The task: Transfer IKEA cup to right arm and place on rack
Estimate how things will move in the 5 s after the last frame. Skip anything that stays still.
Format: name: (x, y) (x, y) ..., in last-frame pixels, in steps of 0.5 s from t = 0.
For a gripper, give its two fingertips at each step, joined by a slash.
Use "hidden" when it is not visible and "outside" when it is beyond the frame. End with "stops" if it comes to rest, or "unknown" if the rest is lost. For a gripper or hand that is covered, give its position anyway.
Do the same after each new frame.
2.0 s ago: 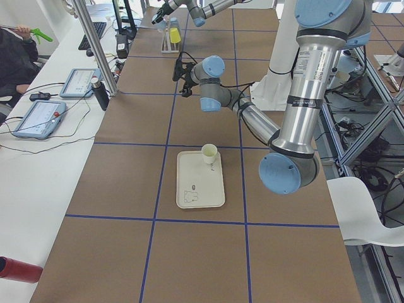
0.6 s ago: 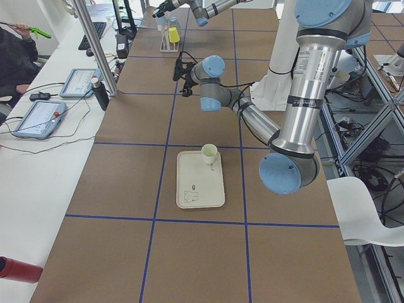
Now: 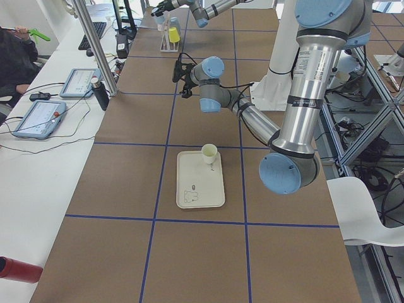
robot's left gripper: (181, 93)/(184, 75) (181, 94)/(184, 77) (182, 95)/(184, 77) (182, 95)/(184, 77) (182, 94)/(184, 77) (184, 99)/(188, 82) (183, 119)/(189, 103) (187, 140)/(195, 126) (189, 153)/(196, 140) (194, 159)/(202, 145) (199, 162)/(206, 149)
robot's right gripper: (152, 15)/(154, 10) (152, 18)/(154, 13) (154, 19)/(156, 14) (154, 19)/(156, 14) (155, 19)/(157, 12) (154, 11)/(155, 6) (158, 3)/outside (164, 1)/outside (166, 1)/(168, 1) stops

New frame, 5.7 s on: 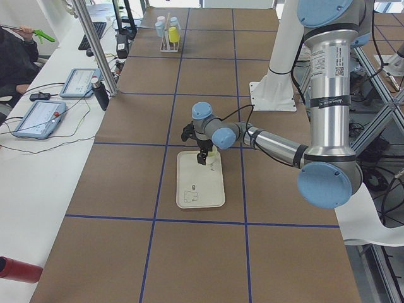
pale cream cup: (210, 154) (210, 154) (209, 152) (206, 143) (185, 124) (165, 105) (163, 90) (164, 76) (171, 65) (178, 58) (183, 52)
robot's left gripper: (204, 164)/(211, 151) (207, 162)/(210, 156) (209, 158)/(210, 158) (200, 156)/(201, 155) (176, 134)/(176, 134) (168, 110)/(168, 109) (167, 98)/(167, 98) (171, 80)/(171, 79) (177, 69)/(176, 69) (184, 63)/(184, 63) (187, 57)/(187, 56)
robot's right gripper: (166, 1)/(168, 1) (166, 1)/(168, 1) (166, 1)/(168, 1) (166, 1)/(168, 1) (166, 2)/(168, 2) (166, 6)/(169, 7) (167, 14)/(170, 19) (171, 20)/(174, 29) (175, 23)/(178, 35) (176, 28)/(179, 40) (176, 29)/(179, 41)

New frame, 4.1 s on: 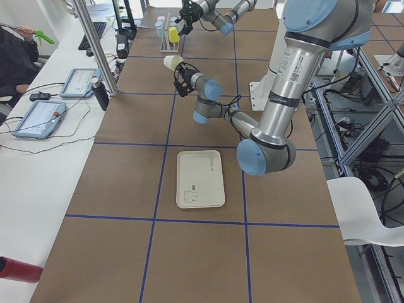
pale cream cup: (173, 62) (179, 56) (184, 51) (185, 49) (184, 46) (183, 43) (184, 42) (185, 41) stops
robot's left gripper: (178, 68)/(178, 68) (185, 61)/(185, 61) (188, 56)/(188, 56) (189, 53)/(189, 53) (188, 51)/(188, 51) (187, 48)/(187, 47) (188, 46)/(188, 46) (189, 46)/(189, 45) stops
robot's right gripper: (176, 24)/(179, 36) (176, 29)/(179, 41) (176, 28)/(179, 41) (176, 27)/(179, 40) (178, 29)/(181, 43) (179, 31)/(182, 44) stops

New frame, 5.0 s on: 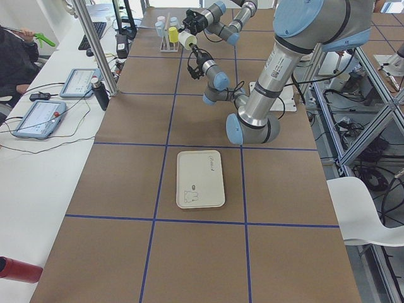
pale cream cup: (187, 40) (187, 40) (187, 40) (186, 39) (179, 34) (172, 30) (166, 26) (163, 23) (160, 21) stops
robot's left gripper: (191, 45)/(191, 44) (191, 45)/(191, 44) (192, 45)/(191, 44) (194, 49)/(190, 41) (195, 51)/(189, 41) (194, 52)/(189, 41) (191, 56)/(187, 45) (187, 70)/(186, 56) (186, 69)/(187, 52) (187, 75)/(189, 57) (187, 75)/(189, 58)
robot's right gripper: (179, 33)/(182, 45) (179, 33)/(182, 45) (179, 33)/(181, 44) (179, 34)/(181, 44) (176, 30)/(178, 40) (166, 23)/(169, 32) (156, 20)/(159, 27) (150, 19)/(153, 19) (148, 14)/(151, 10) (149, 15)/(151, 11) (149, 19)/(151, 14)

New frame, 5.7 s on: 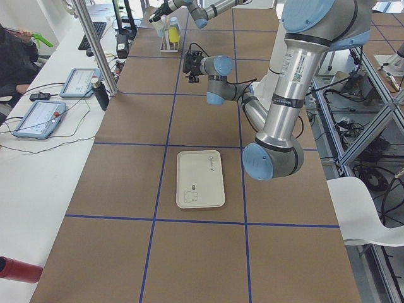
pale cream cup: (158, 25) (160, 26) (160, 27) (159, 27) (159, 27) (159, 27) (160, 29) (160, 32) stops
robot's left gripper: (187, 76)/(189, 59) (187, 77)/(189, 60) (187, 78)/(189, 60) (187, 78)/(189, 61) (188, 80)/(190, 63) (188, 81)/(190, 64) (188, 81)/(190, 64) (188, 82)/(190, 65) (189, 82)/(191, 65) (189, 80)/(192, 63) (182, 87)/(186, 70)
robot's right gripper: (150, 22)/(152, 17) (152, 24)/(153, 19) (152, 25)/(154, 21) (151, 23)/(153, 19) (151, 23)/(153, 18) (151, 24)/(154, 19) (153, 25)/(155, 20) (153, 26)/(155, 22) (154, 26)/(157, 20) (153, 23)/(155, 16) (153, 5)/outside

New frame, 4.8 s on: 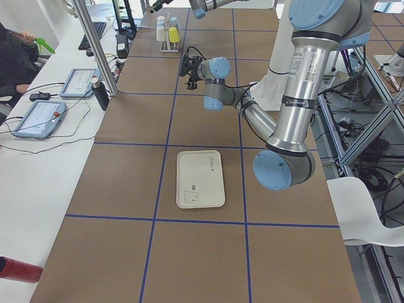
robot's left gripper: (186, 83)/(189, 66) (176, 99)/(182, 83) (168, 127)/(178, 113) (162, 151)/(174, 138) (160, 163)/(171, 149) (159, 180)/(170, 164) (158, 198)/(171, 182) (162, 209)/(175, 191) (170, 217)/(181, 197) (175, 222)/(185, 202) (174, 221)/(184, 201)
robot's right gripper: (151, 12)/(154, 6) outside outside outside (194, 2)/outside (198, 5)/(197, 0) stops

